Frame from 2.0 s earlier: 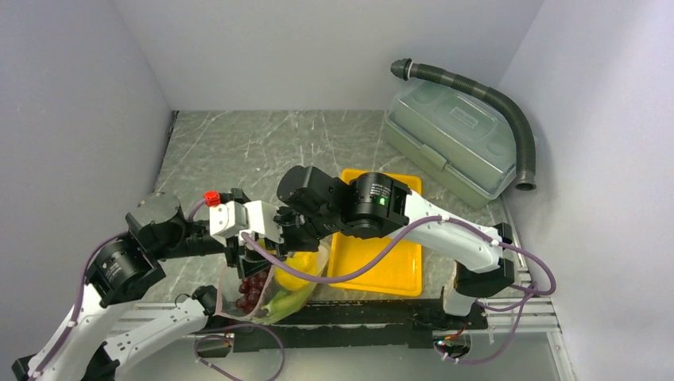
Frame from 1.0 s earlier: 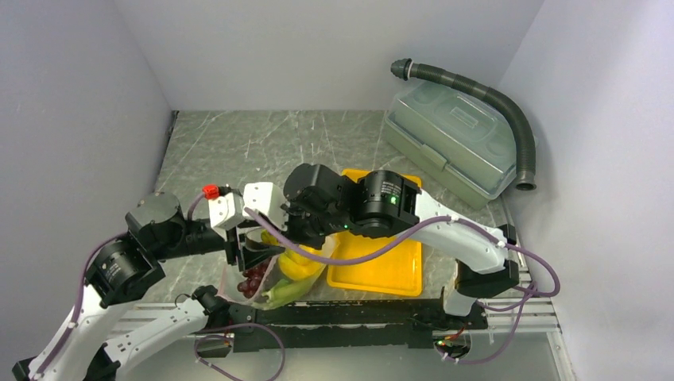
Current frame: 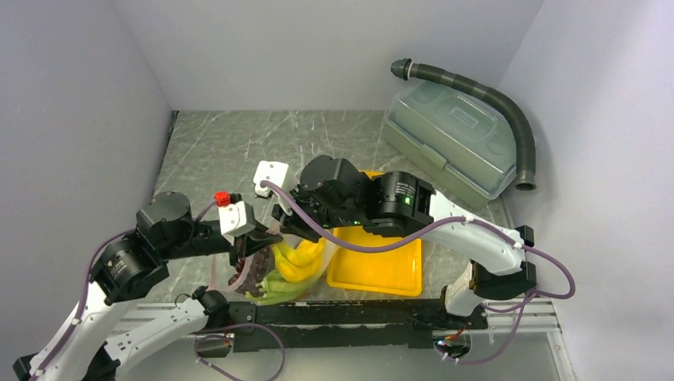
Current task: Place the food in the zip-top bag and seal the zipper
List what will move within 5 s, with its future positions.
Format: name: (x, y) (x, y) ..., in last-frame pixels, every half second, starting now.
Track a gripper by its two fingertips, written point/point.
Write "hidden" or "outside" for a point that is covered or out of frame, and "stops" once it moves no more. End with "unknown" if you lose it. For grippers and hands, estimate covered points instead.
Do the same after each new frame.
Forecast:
clear zip-top bag: (278, 266) (273, 268) (272, 278) (272, 280) (273, 281) (276, 284) (280, 286) stops
yellow banana bunch: (299, 259) (299, 263) (297, 276) (296, 280) (297, 281) (298, 282) stops
dark red grapes: (253, 274) (250, 275) (247, 284) (246, 286) (247, 287) (249, 288) (251, 289) (250, 286) stops
green celery stalk: (295, 281) (289, 284) (287, 296) (288, 298) (289, 299) (292, 302) (298, 303) stops
robot's left gripper: (283, 237)/(284, 238) (285, 243)/(285, 243) (282, 259)/(282, 259) (281, 260)/(281, 260) (280, 260)/(280, 260) (280, 256)/(280, 262) (282, 247)/(281, 266) (283, 248)/(283, 257) (284, 247)/(284, 247) stops
robot's right gripper: (282, 226)/(283, 223) (290, 235)/(292, 225) (312, 255)/(313, 221) (296, 269)/(294, 237) (285, 262)/(285, 256) (287, 261)/(287, 261) (285, 260)/(285, 260) (285, 257)/(285, 257) (285, 255)/(285, 255) (284, 255)/(284, 243) (282, 258)/(282, 246)

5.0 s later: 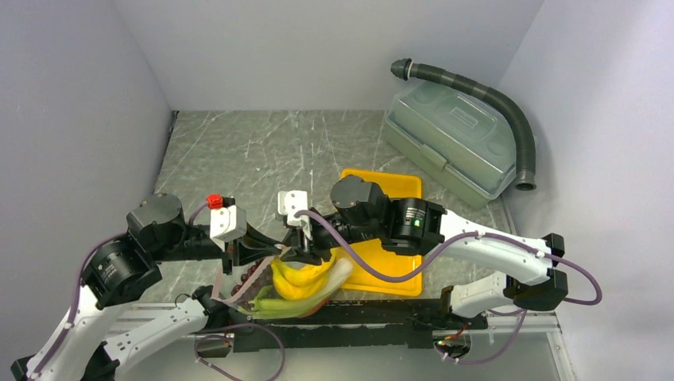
clear zip-top bag: (282, 282) (282, 282) (286, 277) (294, 264) (298, 253) (303, 242) (315, 228) (329, 215) (338, 211) (383, 192) (358, 203)
yellow banana bunch: (301, 278) (302, 278) (304, 275) (311, 260) (316, 245) (321, 230) (330, 219) (342, 206) (353, 201) (390, 173) (368, 189)
dark red grapes: (251, 283) (251, 283) (252, 276) (262, 264) (271, 257) (280, 249) (292, 238) (305, 224) (313, 218) (362, 210) (338, 215)
green celery stalk: (301, 299) (301, 299) (302, 294) (307, 283) (308, 274) (309, 265) (317, 253) (330, 242) (339, 237) (392, 217) (366, 226)
robot's left gripper: (282, 248)/(282, 248) (281, 249)/(281, 249) (283, 245)/(283, 245) (281, 240)/(281, 240) (279, 237)/(279, 237) (279, 236)/(279, 236) (280, 236)/(280, 236) (279, 239)/(279, 239) (279, 237)/(280, 239) (275, 207)/(287, 232) (287, 189)/(303, 224)
robot's right gripper: (281, 259)/(281, 246) (279, 254)/(279, 254) (286, 245)/(286, 245) (299, 226)/(300, 226) (315, 206)/(315, 206) (332, 191)/(332, 191) (349, 175)/(349, 175) (371, 159)/(372, 159) (376, 158)/(377, 158) (381, 158)/(381, 158) (365, 168)/(365, 168)

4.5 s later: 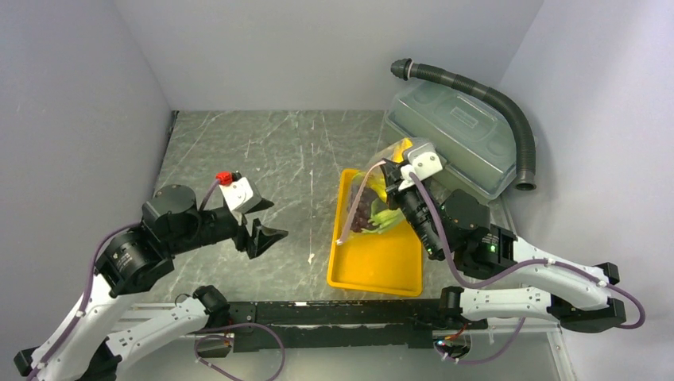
clear zip-top bag: (383, 192) (356, 204) (329, 216) (326, 219) (316, 218) (308, 207) (294, 192) (292, 177) (292, 189) (296, 200) (296, 200)
yellow banana bunch: (391, 173) (366, 190) (341, 208) (340, 209) (332, 205) (322, 193) (304, 181) (299, 167) (305, 180) (311, 192) (311, 192)
dark red grapes: (362, 209) (336, 216) (309, 222) (309, 234) (300, 234) (292, 226) (280, 211) (277, 200) (282, 211) (286, 219) (286, 219)
green celery stalk: (393, 217) (364, 227) (334, 237) (340, 240) (327, 237) (314, 225) (293, 201) (278, 180) stops
robot's left gripper: (275, 205)/(288, 232) (289, 188)/(304, 222) (300, 182)/(317, 212) (303, 188)/(319, 217) (314, 207)/(314, 207) (305, 198)/(305, 198) (293, 182)/(293, 183) (300, 181)/(300, 181) (304, 203)/(305, 204) (299, 201)/(312, 230) (288, 206)/(309, 232)
robot's right gripper: (381, 159)/(381, 159) (362, 169)/(362, 169) (344, 173)/(345, 173) (336, 173)/(336, 173) (330, 177)/(330, 177) (330, 177)/(331, 176) (354, 181)/(374, 167) (362, 187)/(382, 173) (364, 195)/(388, 179) stops

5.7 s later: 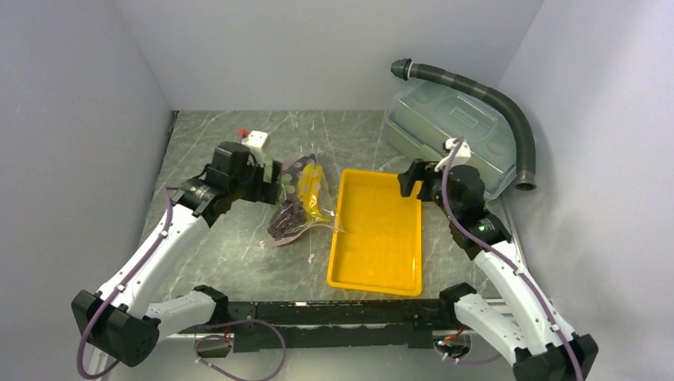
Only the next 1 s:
robot's left gripper: (249, 183)/(280, 191) (229, 180)/(262, 184) (230, 179)/(263, 186)
robot's right gripper: (399, 175)/(427, 175) (398, 189)/(423, 186) (392, 192)/(416, 181)

